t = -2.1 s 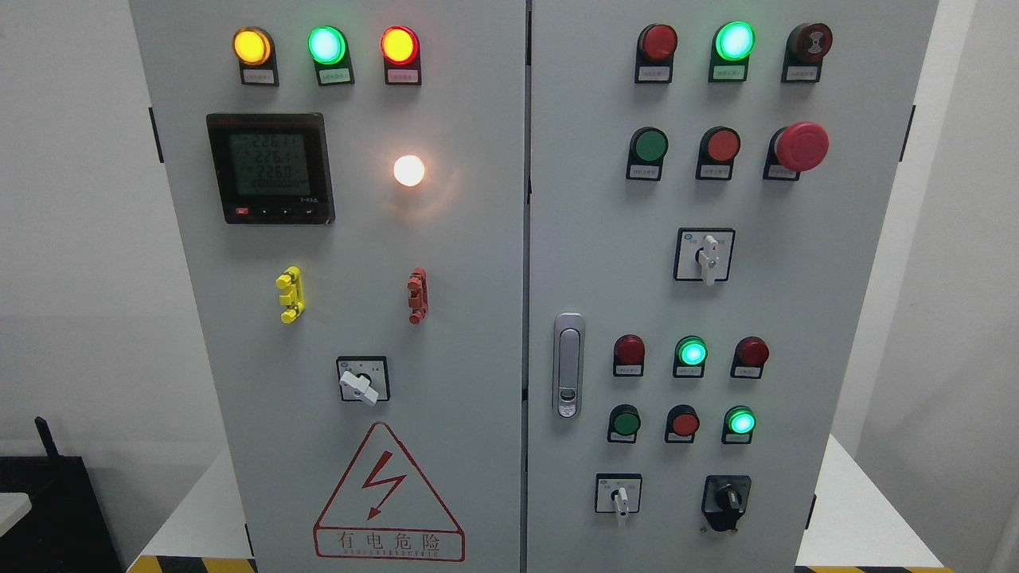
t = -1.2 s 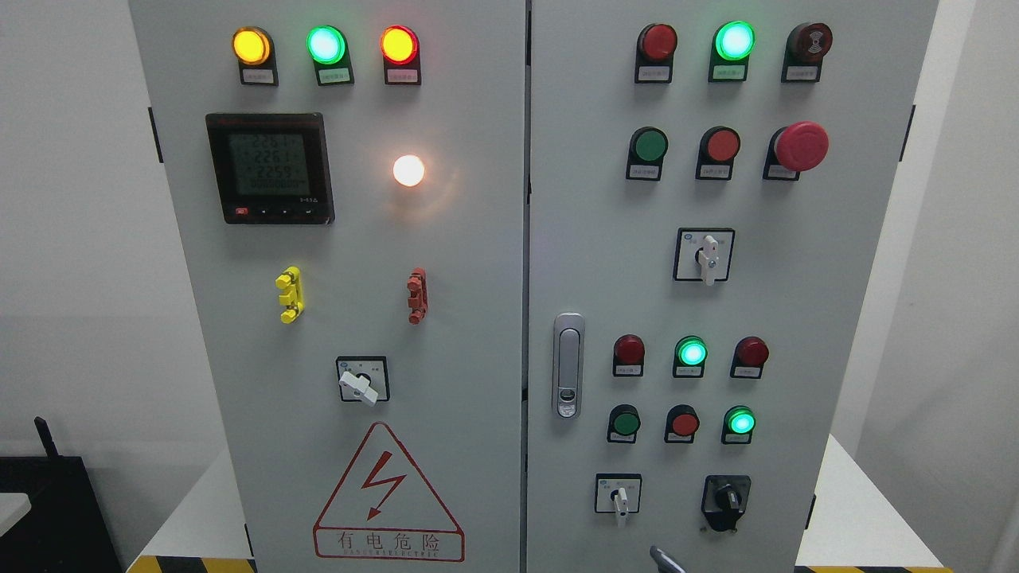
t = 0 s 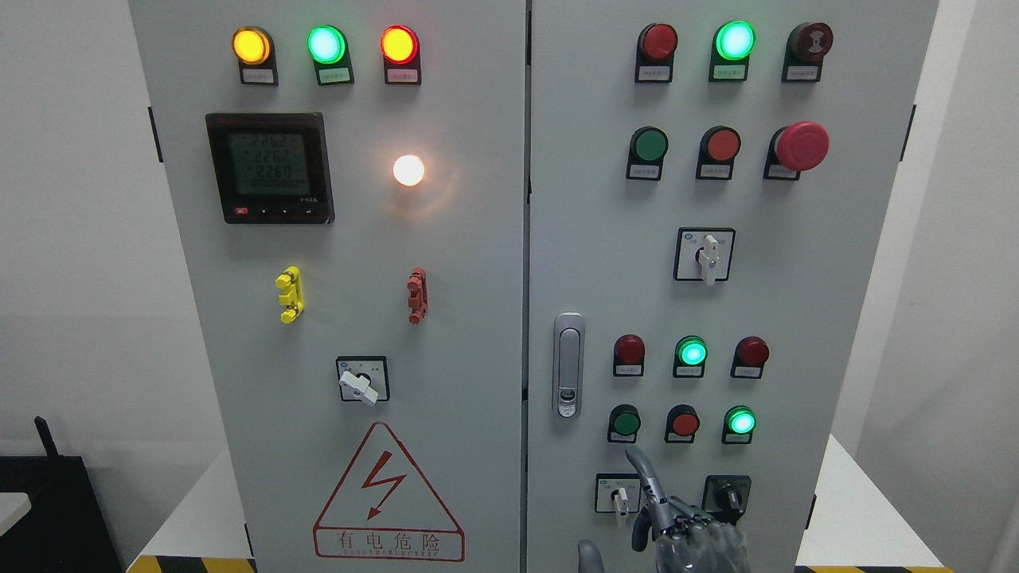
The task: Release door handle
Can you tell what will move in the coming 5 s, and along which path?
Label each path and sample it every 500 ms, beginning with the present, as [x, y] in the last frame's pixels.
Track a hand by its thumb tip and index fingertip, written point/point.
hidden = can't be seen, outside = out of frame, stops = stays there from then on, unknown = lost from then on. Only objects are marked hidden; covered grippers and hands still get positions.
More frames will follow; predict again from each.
grey five-fingered robot hand: [584, 543]/[629, 449] [569, 515]/[609, 425] [560, 499]/[599, 413] [548, 494]/[585, 410] [537, 492]/[572, 408] [533, 489]/[565, 404] [534, 489]/[566, 405] stops

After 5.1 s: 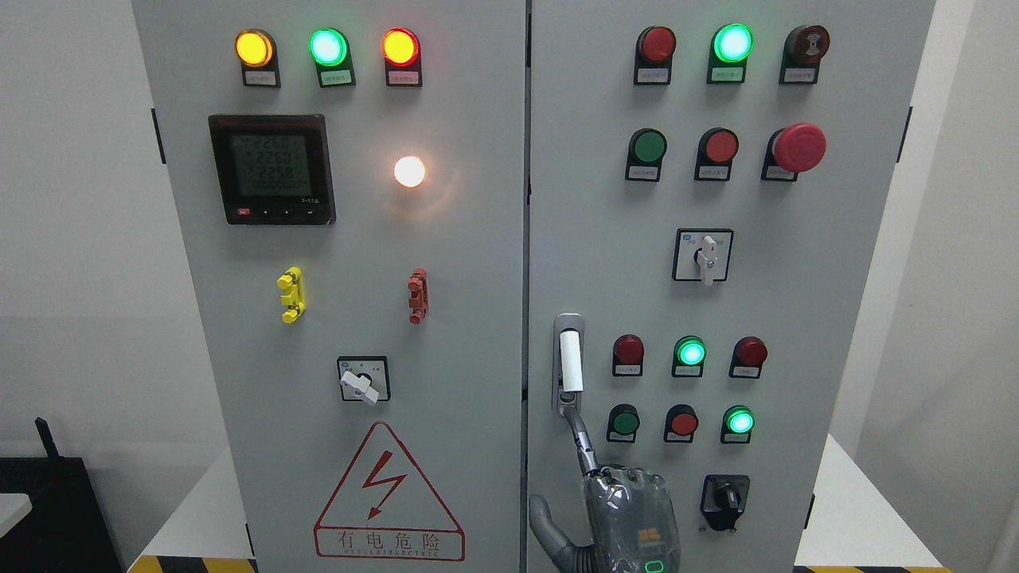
grey five-fingered robot hand: [535, 497]/[567, 407] [536, 492]/[568, 406] [537, 487]/[568, 406] [537, 486]/[568, 425] [545, 482]/[583, 463] [548, 465]/[596, 475] [546, 434]/[605, 458] [545, 416]/[603, 442] [548, 403]/[603, 431] [548, 394]/[603, 425] [547, 393]/[599, 423]

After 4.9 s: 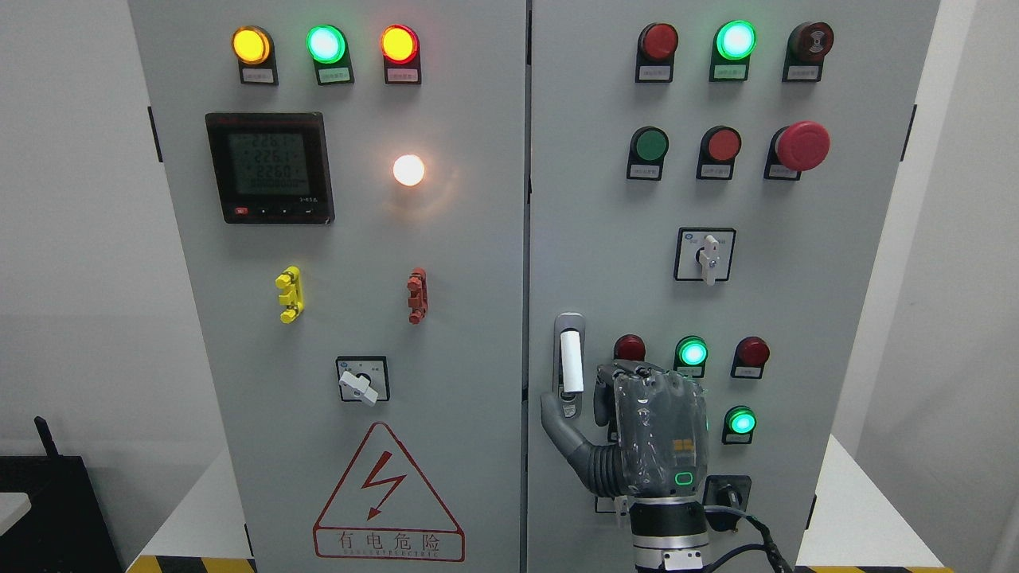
grey five-fingered robot hand: [546, 393]/[600, 423] [549, 392]/[597, 423] [552, 390]/[597, 423] [556, 389]/[597, 424] [559, 387]/[598, 426] [562, 387]/[602, 427] [567, 385]/[607, 427] [571, 387]/[610, 427] [575, 387]/[614, 427] stops

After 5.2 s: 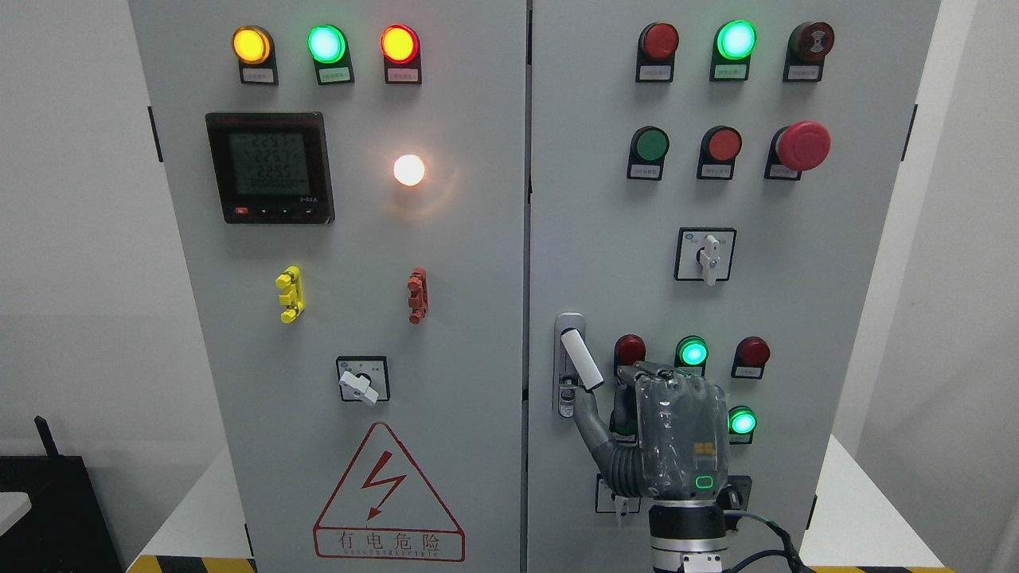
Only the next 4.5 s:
grey five-fingered robot hand: [581, 388]/[618, 425] [588, 385]/[619, 422] [597, 379]/[630, 415] [602, 374]/[635, 412] [604, 366]/[638, 407] [604, 365]/[639, 406] [616, 391]/[642, 427] [635, 419]/[661, 426] [654, 436]/[688, 400] [672, 453]/[715, 374]

